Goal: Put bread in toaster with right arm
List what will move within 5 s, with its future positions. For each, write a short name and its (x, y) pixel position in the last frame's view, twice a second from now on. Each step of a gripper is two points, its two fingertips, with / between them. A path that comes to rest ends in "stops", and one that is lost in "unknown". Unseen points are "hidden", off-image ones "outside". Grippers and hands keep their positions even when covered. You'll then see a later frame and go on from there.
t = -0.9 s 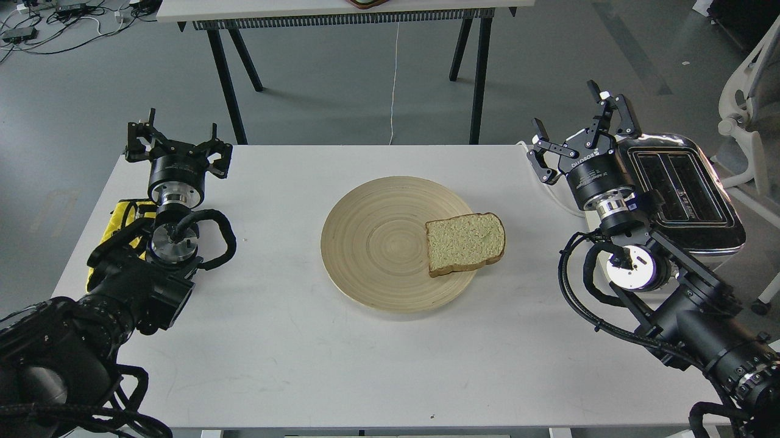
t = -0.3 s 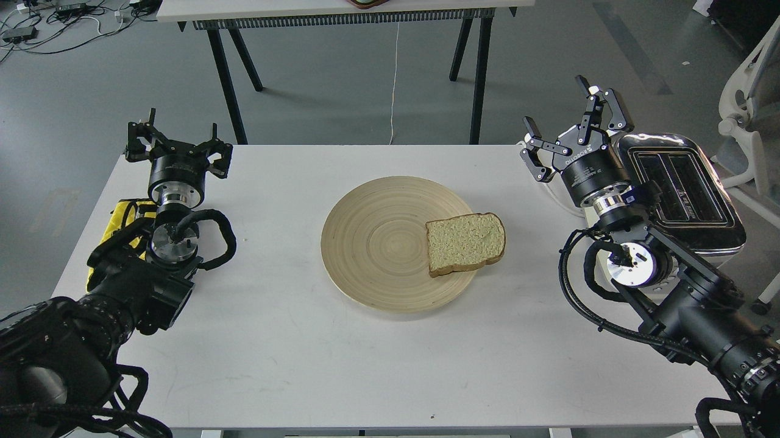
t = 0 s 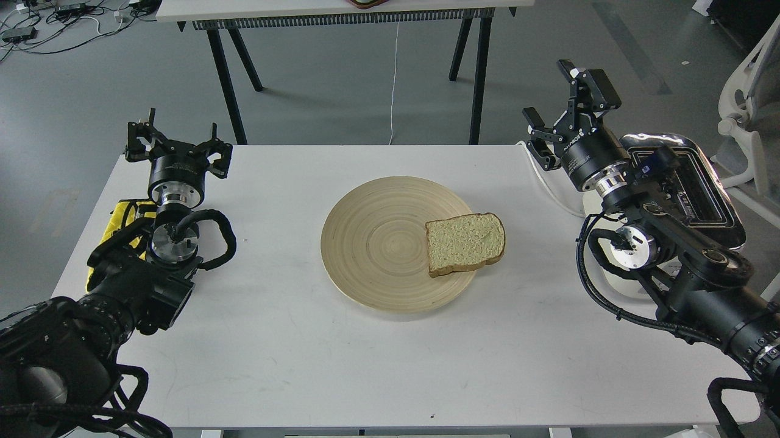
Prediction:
slice of bread: (464, 243) (464, 243) (464, 243) (461, 244) (461, 245) (461, 245) (461, 245) (459, 245) (465, 236) (494, 176) (602, 106)
robot's right gripper: (557, 65)/(530, 108) (521, 119)/(530, 149) (518, 179)/(527, 208) (499, 205)/(509, 233) (500, 216)/(509, 245) (490, 222)/(498, 247) (487, 232)/(492, 248) (487, 235)/(491, 244) (492, 237)/(492, 237) (513, 184)/(513, 184) (680, 61)/(680, 61)

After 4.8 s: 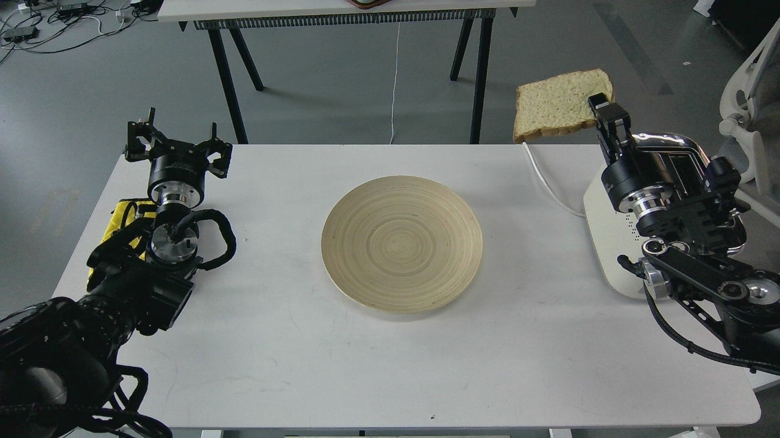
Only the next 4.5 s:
slice of bread: (562, 105) (663, 109) (723, 124) (721, 154) (705, 163) (681, 173) (660, 185) (659, 187) hidden (659, 187)
robot's right gripper: (594, 102)/(594, 102) (777, 55)/(777, 55) (771, 112)/(772, 112) (764, 141)/(765, 141) (743, 148)/(744, 148) (708, 153)/(730, 160) (677, 155)/(713, 167) (675, 20)/(664, 66) (559, 76)/(531, 119) (550, 104)/(506, 144)

